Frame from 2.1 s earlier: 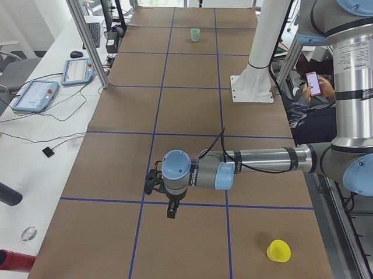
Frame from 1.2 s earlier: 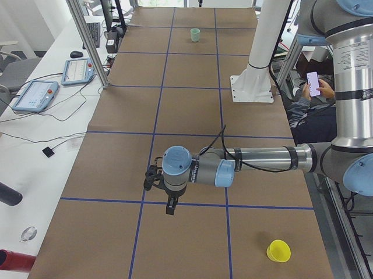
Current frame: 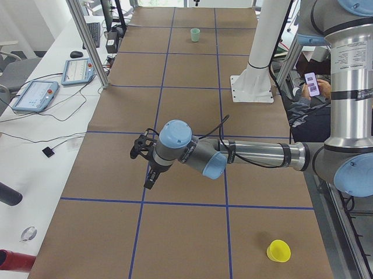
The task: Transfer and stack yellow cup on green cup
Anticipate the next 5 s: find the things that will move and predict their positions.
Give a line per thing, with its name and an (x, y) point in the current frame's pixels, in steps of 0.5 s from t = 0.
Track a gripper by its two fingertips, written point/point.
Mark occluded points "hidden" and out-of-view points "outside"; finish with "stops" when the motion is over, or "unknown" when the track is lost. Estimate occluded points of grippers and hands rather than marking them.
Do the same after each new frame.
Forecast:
robot's left gripper: (148, 184)/(158, 166) (146, 172)/(153, 153) (145, 177)/(144, 157) (153, 186)/(144, 170) (179, 195)/(161, 188) (210, 202)/(188, 206) (232, 208)/(213, 220) (242, 212)/(227, 227) (253, 234)/(240, 252) (261, 234)/(251, 253) (267, 232)/(259, 253)

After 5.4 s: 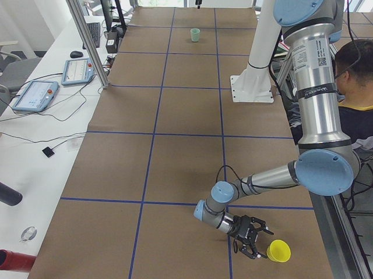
robot's left gripper: (273, 235)/(267, 256) (277, 238)/(272, 260) (279, 241)/(275, 263) (282, 243)/(278, 266) (284, 245)/(282, 268) (287, 249)/(285, 267) (307, 264)/outside outside outside outside outside

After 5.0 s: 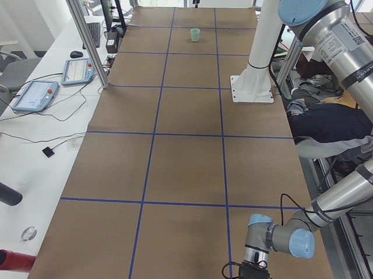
yellow cup: hidden hidden hidden (133, 99) (158, 79) (183, 59) (184, 58) stops
robot's left gripper: outside (171, 269)/(159, 254) (121, 182)/(119, 169) (128, 104)/(133, 94) (160, 75)/(167, 69) (178, 60)/(186, 55) (181, 51)/(190, 49) (181, 54)/(189, 52) stops
robot's right gripper: (196, 9)/(194, 6) (195, 9)/(193, 5) (192, 7)/(190, 3) (188, 5)/(186, 1) (183, 3)/outside (175, 4)/(172, 3) (168, 17)/(167, 17) (173, 33)/(173, 32) (178, 44)/(179, 42) (183, 52)/(182, 49) (185, 56)/(183, 52)

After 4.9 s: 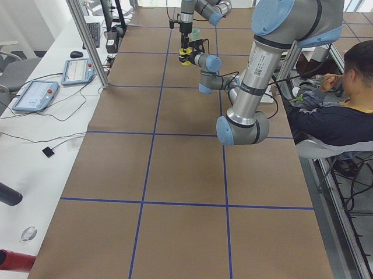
yellow cup: (186, 56) (186, 56) (186, 56) (186, 56) (186, 56) (185, 56) (185, 56) (183, 54) (176, 49) (169, 34) (167, 22)
robot's left gripper: (180, 56)/(189, 53) (180, 56)/(189, 53) (180, 56)/(189, 53) (180, 56)/(189, 53) (180, 56)/(189, 54) (179, 57)/(191, 53) (179, 57)/(191, 53) (179, 57)/(191, 53) (178, 57)/(190, 54) (175, 58)/(187, 55) (152, 70)/(164, 67)
robot's right gripper: (185, 55)/(183, 51) (185, 57)/(184, 54) (186, 57)/(184, 54) (186, 57)/(185, 54) (186, 56)/(185, 55) (185, 56)/(185, 56) (185, 56)/(185, 55) (182, 54)/(182, 54) (174, 46)/(174, 46) (164, 30)/(164, 29) (167, 21)/(167, 20)

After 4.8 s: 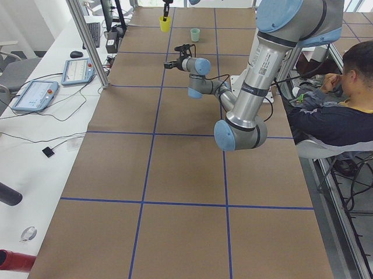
yellow cup: (165, 24) (171, 19) (177, 15) (183, 13) (185, 14) (189, 18) (194, 22) (196, 24) stops
robot's left gripper: (164, 65)/(176, 62) (130, 84)/(143, 81) (112, 127)/(127, 117) (119, 188)/(129, 171) (164, 200)/(174, 181) (177, 199)/(186, 179) stops
robot's right gripper: (165, 23)/(165, 23) (171, 17)/(171, 17) (179, 13)/(179, 13) (183, 12)/(183, 12) (185, 13)/(185, 13) (188, 18)/(188, 18) (194, 22)/(194, 22) (196, 24)/(195, 24) stops

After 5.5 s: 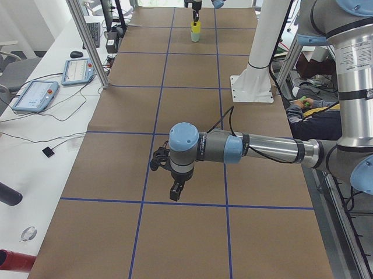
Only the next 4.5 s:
robot's right gripper: (195, 27)/(195, 27) (194, 28)/(194, 28) (194, 30)/(194, 30) (194, 31)/(194, 29) (195, 31)/(192, 27) (194, 24)/(192, 19) (193, 10)/(192, 6) (194, 6)/(192, 0) stops

